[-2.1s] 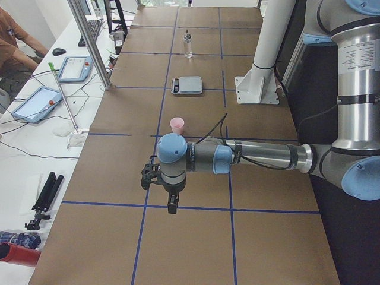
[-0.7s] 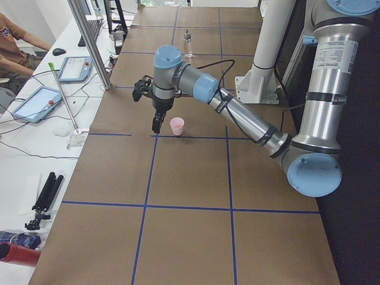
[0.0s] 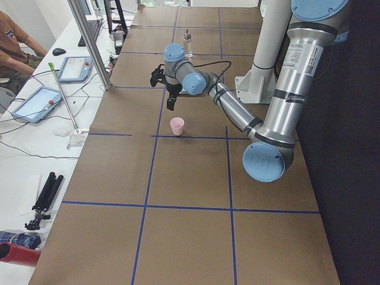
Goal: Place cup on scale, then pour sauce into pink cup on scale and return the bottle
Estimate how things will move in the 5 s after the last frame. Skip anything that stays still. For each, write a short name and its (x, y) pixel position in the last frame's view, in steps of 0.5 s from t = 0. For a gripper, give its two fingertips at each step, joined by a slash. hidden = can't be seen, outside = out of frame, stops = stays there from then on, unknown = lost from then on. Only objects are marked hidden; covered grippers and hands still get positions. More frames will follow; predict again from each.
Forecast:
pink cup: (177, 126) (177, 126) (177, 126) (177, 126) (177, 126) (177, 126) (178, 123) (180, 119) (180, 100) (180, 82) (183, 73)
robot's left gripper: (171, 109)/(177, 96) (169, 124)/(171, 111) (168, 133)/(169, 120) (172, 134)/(173, 121) (178, 135)/(178, 123) (179, 136)/(180, 125) (180, 134)/(180, 128) (181, 125)/(181, 124) (178, 98)/(178, 98) (182, 77)/(182, 76) (187, 71)/(187, 70)

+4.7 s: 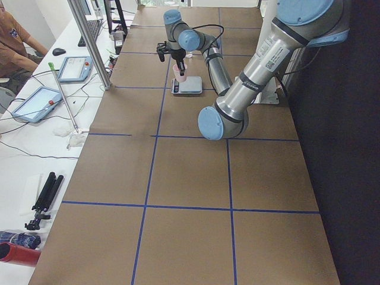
pink cup: (180, 73) (185, 72) (188, 74) (189, 76) stops
robot's left gripper: (185, 72)/(185, 72) (189, 72)/(188, 72) (192, 77)/(192, 76) (191, 79)/(191, 79) (192, 81)/(190, 77) (189, 79)/(185, 69) (184, 74)/(180, 64) (180, 73)/(176, 62) (182, 74)/(179, 63) (182, 77)/(180, 65) (183, 82)/(182, 70)
robot's right gripper: (186, 2)/outside outside (195, 3)/outside (196, 5)/(197, 1) (196, 6)/(198, 2) (199, 11)/(200, 6) (203, 13)/(204, 8) (205, 19)/(205, 14) (202, 27)/(201, 22) (200, 33)/(199, 28) (199, 37)/(198, 31)

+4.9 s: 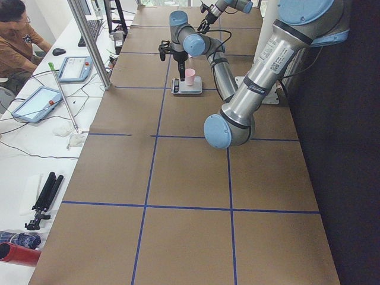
robot's left gripper: (183, 81)/(182, 69) (181, 85)/(181, 73) (180, 87)/(180, 75) stops
robot's right gripper: (199, 36)/(198, 30) (196, 41)/(196, 34) (194, 44)/(194, 37) (193, 46)/(193, 39) (193, 48)/(193, 41) (191, 49)/(191, 41) (189, 49)/(189, 41) (187, 48)/(187, 41) (185, 49)/(185, 42) (183, 48)/(183, 43) (179, 42)/(179, 36)

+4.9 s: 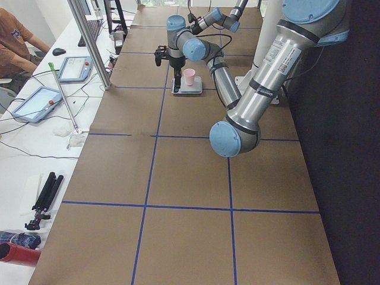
clear glass sauce bottle: hidden hidden hidden (178, 36) (179, 39) (180, 42) (182, 47) (183, 52) (184, 55) (184, 53) (184, 50)
robot's left gripper: (178, 88)/(179, 77) (171, 90)/(173, 77) (156, 102)/(163, 90) (142, 127)/(153, 115) (132, 165)/(144, 150) (134, 176)/(146, 160) (136, 181)/(148, 165) (136, 184)/(147, 167) stops
robot's right gripper: (180, 43)/(180, 38) (176, 40)/(175, 34) (174, 39)/(172, 31) (175, 44)/(173, 36) (177, 46)/(175, 37) (178, 47)/(176, 38) (182, 55)/(180, 46) (182, 61)/(180, 52) (181, 61)/(179, 52) (180, 58)/(179, 49) (181, 55)/(180, 46)

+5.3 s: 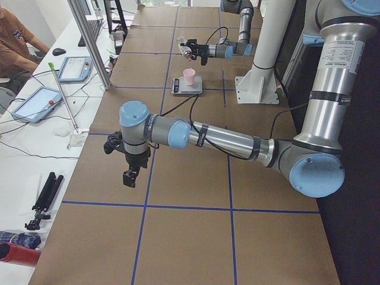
robot's left gripper: (133, 186)/(144, 168) (133, 185)/(144, 168) (132, 185)/(144, 168) (132, 185)/(144, 167) (132, 184)/(144, 167) (131, 183)/(143, 166) (131, 183)/(143, 166) (131, 183)/(143, 165) (131, 182)/(142, 165) (130, 181)/(142, 164) (129, 175)/(142, 158)

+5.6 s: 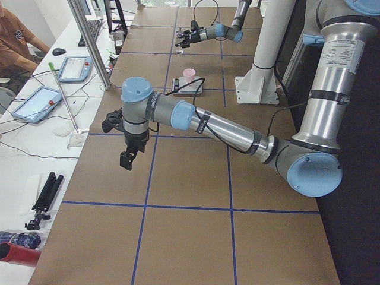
robot's right gripper: (175, 45)/(176, 39) (174, 42)/(176, 37) (176, 43)/(177, 38) (178, 43)/(179, 38) (178, 43)/(180, 39) (179, 45)/(181, 40) (180, 46)/(181, 41) (180, 46)/(181, 41) (180, 46)/(182, 41) (181, 46)/(183, 40) (184, 48)/(186, 41)

